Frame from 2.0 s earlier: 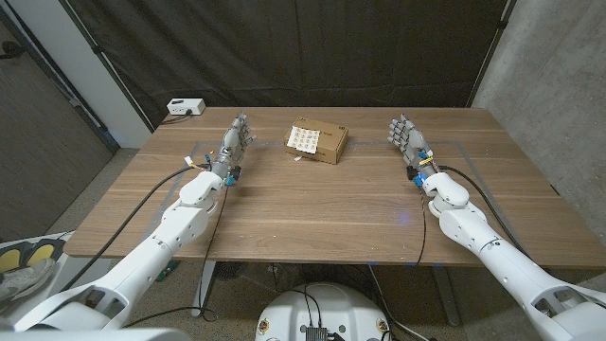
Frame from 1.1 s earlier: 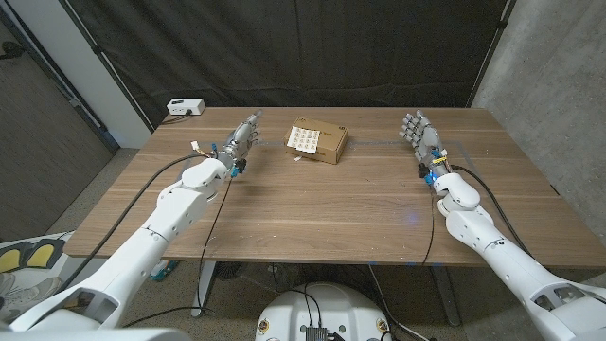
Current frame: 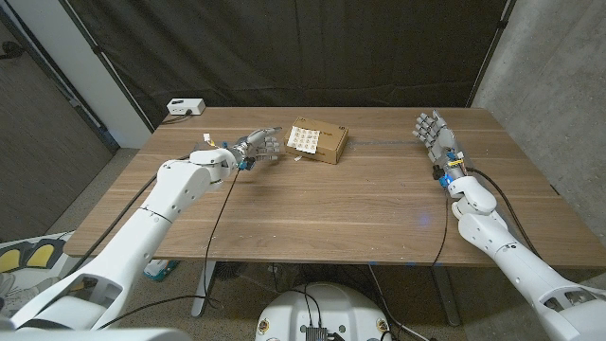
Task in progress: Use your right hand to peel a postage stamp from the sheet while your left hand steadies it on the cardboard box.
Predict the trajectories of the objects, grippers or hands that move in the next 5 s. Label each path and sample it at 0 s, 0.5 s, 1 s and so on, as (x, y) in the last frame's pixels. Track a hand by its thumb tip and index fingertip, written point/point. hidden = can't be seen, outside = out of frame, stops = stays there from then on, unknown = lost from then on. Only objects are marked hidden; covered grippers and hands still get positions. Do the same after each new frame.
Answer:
white stamp sheet: (304, 139) (304, 139) (304, 139) (304, 139) (305, 139) (307, 136) (313, 129) (320, 120) (326, 114) (332, 111) (338, 110)
left robot hand: (281, 128)/(278, 141) (285, 133)/(284, 143) (289, 136)/(291, 145) (291, 140)/(294, 145) (294, 142)/(297, 146) (295, 139)/(297, 144) (300, 131)/(302, 136) (307, 121)/(308, 126) (312, 113)/(312, 119) (318, 109)/(317, 116) (324, 108)/(323, 114)
right robot hand: (435, 112)/(422, 115) (439, 112)/(426, 115) (443, 113)/(431, 115) (446, 112)/(433, 115) (447, 112)/(435, 114) (441, 112)/(431, 113) (426, 113)/(421, 110) (407, 113)/(408, 104) (392, 111)/(395, 98) (378, 110)/(383, 95) (368, 111)/(373, 94)

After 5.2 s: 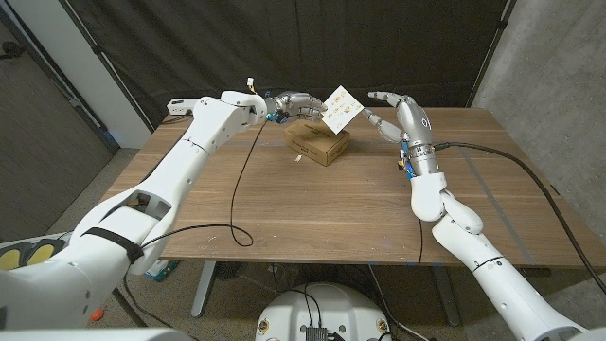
white stamp sheet: (341, 110) (345, 112) (349, 114) (350, 116) (350, 118) (349, 120) (347, 124) (345, 129) (339, 129) (333, 122) (329, 113)
left robot hand: (327, 108)/(325, 114) (331, 110)/(329, 116) (335, 112)/(333, 118) (337, 113)/(334, 119) (338, 113)/(334, 120) (338, 114)/(334, 120) (338, 115)/(333, 121) (335, 118)/(331, 123) (329, 118)/(325, 123) (321, 115)/(318, 121) (314, 111)/(313, 117)
right robot hand: (364, 111)/(369, 94) (359, 114)/(363, 97) (355, 117)/(357, 100) (355, 119)/(356, 105) (358, 120)/(359, 110) (361, 120)/(361, 115) (362, 120)/(360, 116) (364, 115)/(366, 108) (364, 110)/(367, 102) (366, 105)/(371, 95) (373, 101)/(382, 87)

